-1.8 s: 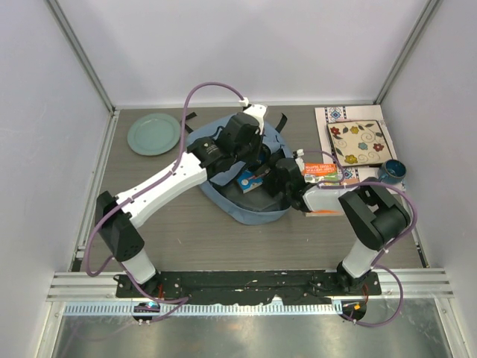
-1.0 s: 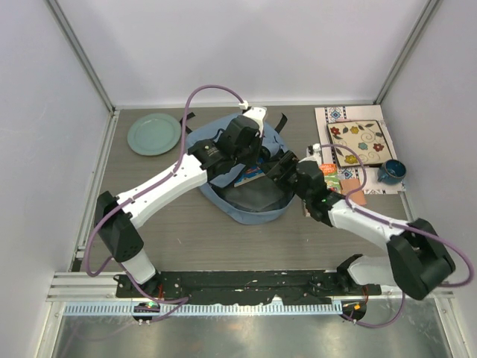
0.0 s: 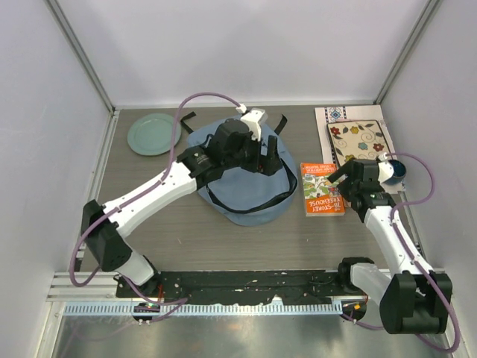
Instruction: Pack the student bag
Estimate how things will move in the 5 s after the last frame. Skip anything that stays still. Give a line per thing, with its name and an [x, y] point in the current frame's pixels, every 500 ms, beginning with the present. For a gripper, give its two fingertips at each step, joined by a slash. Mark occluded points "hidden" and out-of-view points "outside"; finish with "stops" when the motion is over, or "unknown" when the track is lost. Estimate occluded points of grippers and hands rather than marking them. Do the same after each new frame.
robot's left gripper: [261, 159]/[283, 166] [300, 177]/[319, 177] [303, 192]/[321, 190] [299, 199]/[316, 197] [298, 199]/[316, 197] [300, 199]/[313, 197] [301, 199]/[309, 198] [302, 197]/[309, 196] [304, 195]/[314, 193] [307, 192]/[317, 190] [312, 193]/[312, 193]
robot's right gripper: [333, 177]/[351, 196] [336, 182]/[351, 198] [334, 185]/[346, 199] [331, 188]/[344, 201] [332, 189]/[345, 203] [326, 193]/[337, 205] stops

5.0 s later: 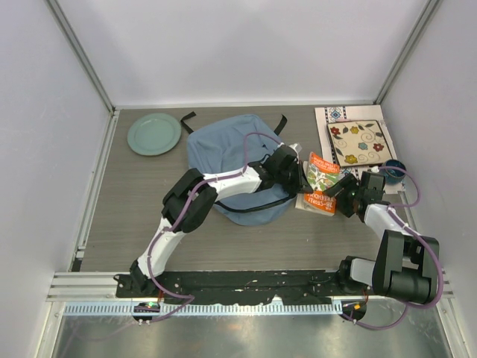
orange paperback book: [320, 184] [313, 164] [306, 150] [303, 146] [300, 156] [296, 172] [293, 176] [291, 171] [292, 159] stops
robot's left gripper: [311, 193]/[312, 193] [312, 179]/[313, 179] [302, 157]/[303, 157] [303, 151]/[303, 151] [300, 159]/[300, 159] [289, 180]/[290, 180] [282, 186]/[285, 184] [265, 181]/[284, 177] [264, 155]/[280, 148] [270, 146]/[282, 140] [275, 144]/[277, 142]
robot's right gripper: [323, 192]/[334, 205] [324, 173]/[338, 189] [318, 156]/[328, 170] [316, 148]/[320, 160] [310, 156]/[312, 169] [300, 171]/[303, 186] [300, 177]/[301, 181] [299, 169]/[299, 173] [301, 157]/[299, 162] [301, 153]/[298, 157] [299, 154]/[296, 159]

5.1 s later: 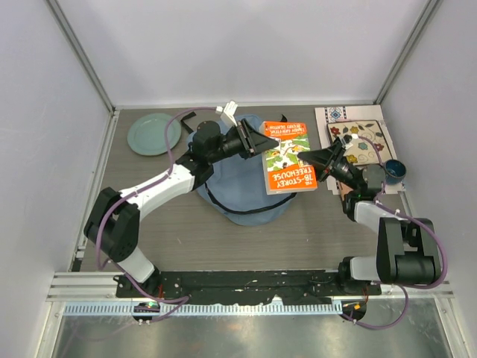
orange paperback book: [289, 157] [263, 155] [240, 155] [235, 148] [233, 147] [234, 147] [240, 143] [289, 156] [326, 167] stops
robot's left gripper: [274, 144]/[276, 142] [252, 142]/[255, 140] [222, 143]/[225, 141] [215, 137]/[218, 134] [216, 141]/[218, 138] [219, 141]/[221, 138] [222, 138]/[224, 135] [228, 169]/[250, 169] [259, 195]/[275, 210] [264, 203]/[271, 210] [266, 207]/[270, 210]
robot's right gripper: [299, 154]/[295, 160] [304, 141]/[311, 149] [292, 163]/[299, 173] [258, 175]/[264, 185] [255, 167]/[258, 176] [247, 159]/[250, 169] [248, 157]/[248, 160] [296, 162]/[299, 166] [322, 176]/[327, 180] stops

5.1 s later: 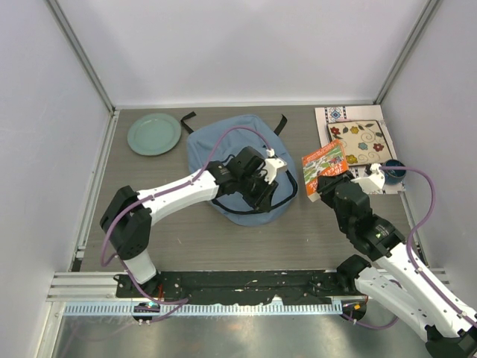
orange paperback book: [326, 170] [326, 170] [319, 174] [310, 179] [290, 180] [266, 175] [260, 170] [259, 170] [249, 158] stops
robot's left gripper: [267, 207]/[271, 211] [268, 210]/[268, 210] [263, 188]/[263, 188] [251, 152]/[251, 152] [250, 137]/[250, 137] [252, 137]/[252, 137] [252, 136]/[252, 136] [253, 137]/[254, 137] [256, 141]/[257, 141] [257, 149]/[257, 150] [256, 152]/[256, 152]
robot's right gripper: [320, 177]/[326, 182] [320, 178]/[325, 182] [321, 180]/[326, 185] [310, 186]/[314, 190] [300, 193]/[304, 197] [272, 182]/[275, 187] [262, 173]/[264, 178] [260, 177]/[262, 182] [247, 158]/[249, 163] [243, 160]/[251, 173] [252, 177]/[257, 183]

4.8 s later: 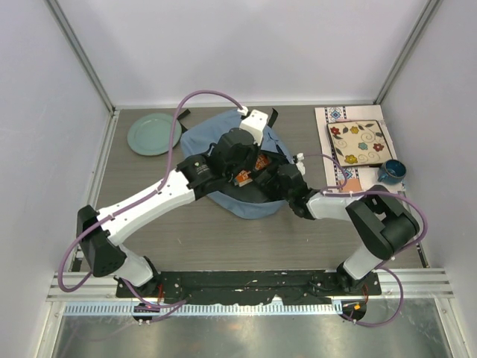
robot's left gripper: [256, 151]/[257, 151] [255, 154]/[255, 154] [256, 158]/[256, 158] [261, 180]/[272, 186] [232, 176]/[259, 186] [190, 182]/[217, 180] [188, 187]/[213, 182] [198, 185]/[222, 181] [200, 188]/[224, 183] stops
robot's right gripper: [250, 176]/[260, 187] [244, 170]/[246, 172] [264, 178]/[273, 185] [299, 183]/[311, 193] [296, 186]/[310, 198] [272, 189]/[286, 201] [273, 193]/[276, 197] [280, 192]/[290, 199] [280, 199]/[280, 199] [273, 202]/[274, 202] [268, 192]/[269, 192]

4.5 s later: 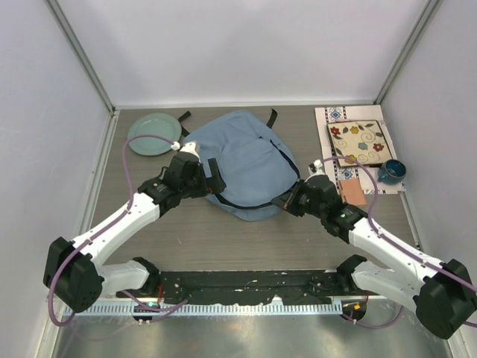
robot's left gripper: [200, 189]/[224, 184] [201, 190]/[225, 185] [201, 190]/[225, 185] [201, 190]/[225, 185] [201, 190]/[225, 186] [201, 190]/[225, 186] [203, 191]/[226, 187] [234, 175]/[258, 180] [265, 187]/[281, 198] [278, 192]/[291, 203] [280, 192]/[288, 198]
robot's right gripper: [273, 201]/[273, 201] [266, 190]/[270, 191] [280, 192]/[282, 193] [278, 202]/[278, 202] [275, 202]/[275, 202] [270, 197]/[270, 197] [271, 199]/[273, 200] [291, 195]/[298, 199] [318, 196]/[324, 201] [323, 196]/[329, 201] [324, 196]/[329, 201]

